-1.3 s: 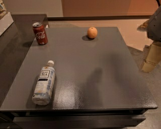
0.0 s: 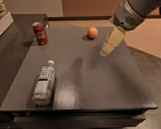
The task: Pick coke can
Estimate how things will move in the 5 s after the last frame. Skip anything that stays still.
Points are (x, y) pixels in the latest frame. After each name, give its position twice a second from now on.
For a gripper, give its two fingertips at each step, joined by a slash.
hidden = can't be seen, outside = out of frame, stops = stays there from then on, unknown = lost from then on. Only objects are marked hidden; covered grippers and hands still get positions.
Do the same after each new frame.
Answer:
red coke can: (40, 34) (40, 34) (40, 34) (40, 34) (40, 34) (40, 34) (40, 34) (40, 34) (41, 33) (42, 33) (44, 29)
robot gripper: (103, 54)/(111, 21) (82, 47)/(94, 19) (65, 41)/(80, 18) (53, 38)/(68, 18) (41, 38)/(56, 19) (32, 38)/(47, 20) (29, 38)/(43, 21) (30, 37)/(42, 22) (32, 34)/(41, 24) (35, 32)/(40, 26) (38, 28)/(43, 22)

